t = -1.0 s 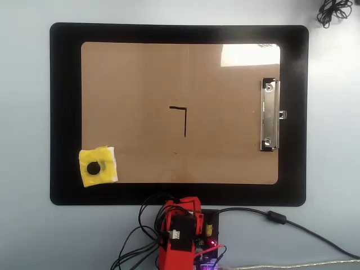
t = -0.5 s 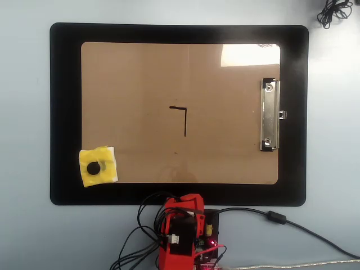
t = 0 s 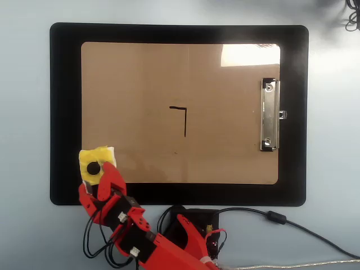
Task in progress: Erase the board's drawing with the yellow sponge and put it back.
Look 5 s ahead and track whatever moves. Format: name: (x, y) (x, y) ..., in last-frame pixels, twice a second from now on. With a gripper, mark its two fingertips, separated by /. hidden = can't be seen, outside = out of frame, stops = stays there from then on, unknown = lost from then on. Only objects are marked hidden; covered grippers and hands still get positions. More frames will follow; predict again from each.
yellow sponge with black knob: (98, 167) (98, 167) (98, 167) (100, 165) (127, 157) (173, 153) (184, 132) (190, 111) (191, 112) (186, 112) (182, 106)
red robot gripper: (84, 183)/(105, 163) (75, 178)/(91, 157) (79, 171)/(94, 151) (88, 170)/(100, 155) (115, 158)/(132, 147) (163, 147)/(181, 144) (175, 125)/(193, 125) (182, 103)/(199, 105) (182, 105)/(199, 106) (177, 105)/(194, 105) (173, 100)/(190, 100)

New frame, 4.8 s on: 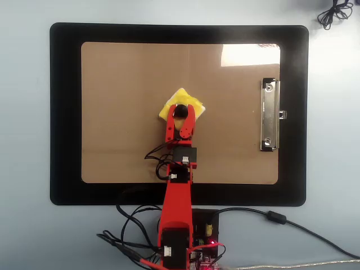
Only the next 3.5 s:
yellow sponge with black knob: (182, 111) (182, 98) (174, 99) (148, 120) (119, 135) (110, 140) (101, 144) (94, 147)
red robot gripper: (173, 105)/(190, 105) (172, 92)/(189, 91) (165, 93)/(182, 92) (137, 114)/(156, 110) (108, 133)/(127, 125) (100, 146)/(122, 136) (92, 158)/(117, 146) (85, 168)/(113, 154)

